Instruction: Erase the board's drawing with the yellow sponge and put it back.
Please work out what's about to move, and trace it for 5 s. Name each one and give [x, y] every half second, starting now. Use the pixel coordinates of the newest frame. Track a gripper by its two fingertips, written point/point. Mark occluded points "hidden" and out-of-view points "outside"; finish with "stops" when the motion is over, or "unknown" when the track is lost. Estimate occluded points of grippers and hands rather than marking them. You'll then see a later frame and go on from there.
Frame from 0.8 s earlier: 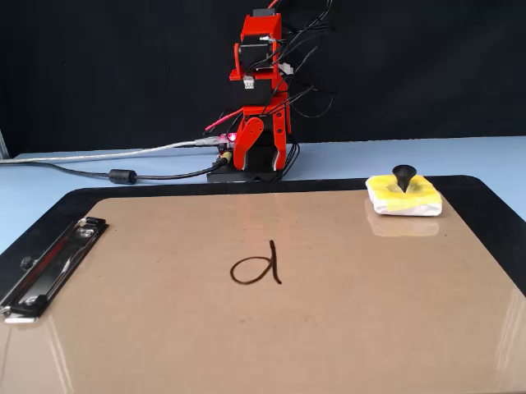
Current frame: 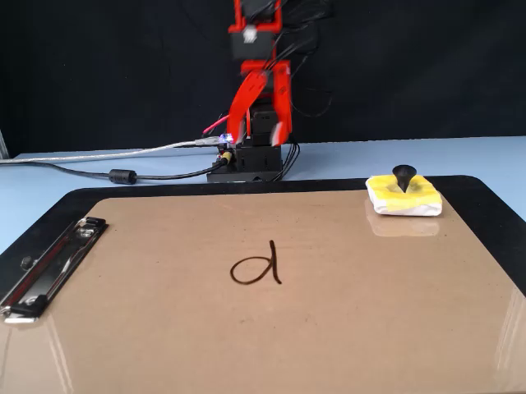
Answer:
yellow sponge with black knob: [404, 194] [404, 194] [405, 194] [406, 195] [344, 216] [283, 238] [247, 240] [249, 226] [249, 233] [250, 240] [275, 273]
red robot gripper: [233, 143]/[278, 144] [292, 160]/[326, 156] [350, 177]/[374, 167] [408, 194]/[422, 178] [339, 214]/[359, 206] [269, 235]/[296, 233] [229, 236]/[258, 238] [231, 221]/[259, 223] [231, 228]/[259, 230] [232, 235]/[259, 236] [258, 268]/[290, 268]

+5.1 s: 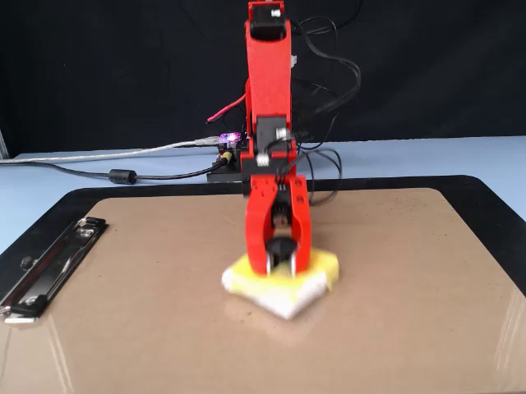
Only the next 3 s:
yellow sponge with black knob: [280, 279] [323, 228] [365, 178] [422, 184] [430, 208] stops
red robot gripper: [264, 274]/[297, 274] [312, 227]/[341, 222] [361, 180]/[384, 171] [425, 186]/[441, 171] [413, 155]/[441, 137] [250, 138]/[288, 138] [244, 159]/[280, 158]

